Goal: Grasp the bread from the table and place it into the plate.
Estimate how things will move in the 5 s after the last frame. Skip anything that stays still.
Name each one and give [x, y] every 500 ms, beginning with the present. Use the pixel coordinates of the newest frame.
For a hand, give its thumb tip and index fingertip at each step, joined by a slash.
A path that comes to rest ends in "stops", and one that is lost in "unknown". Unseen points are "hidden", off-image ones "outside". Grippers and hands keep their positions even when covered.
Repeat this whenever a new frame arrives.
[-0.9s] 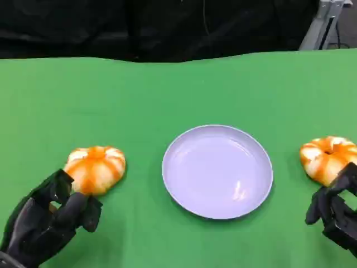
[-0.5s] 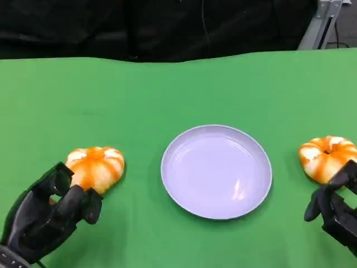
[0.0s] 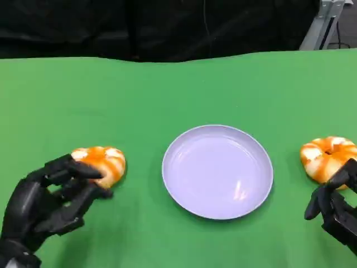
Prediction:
orange and white bread roll: [95, 170] [95, 170] [96, 169] [97, 169] [101, 168] [105, 167] [116, 154] [139, 133] [164, 126] [191, 135] [206, 151]
left robot hand: [110, 194]/[102, 175] [103, 194]/[107, 137] [100, 194]/[102, 144] [100, 191]/[101, 150] [105, 186]/[106, 153] [109, 181]/[109, 154] [119, 169]/[117, 142] [140, 153]/[139, 123] [162, 149]/[164, 116] [186, 157]/[193, 126] [202, 171]/[211, 143]

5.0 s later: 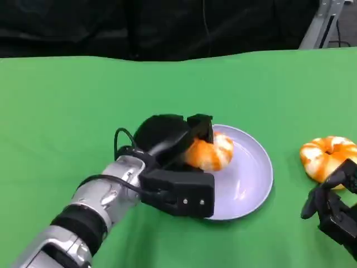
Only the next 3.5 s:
left robot hand: [202, 171]/[211, 143] [201, 178]/[217, 147] [205, 184]/[223, 132] [209, 176]/[219, 121] [178, 164]/[185, 129] [126, 213]/[108, 183] [117, 216]/[93, 186] [109, 218]/[82, 189]

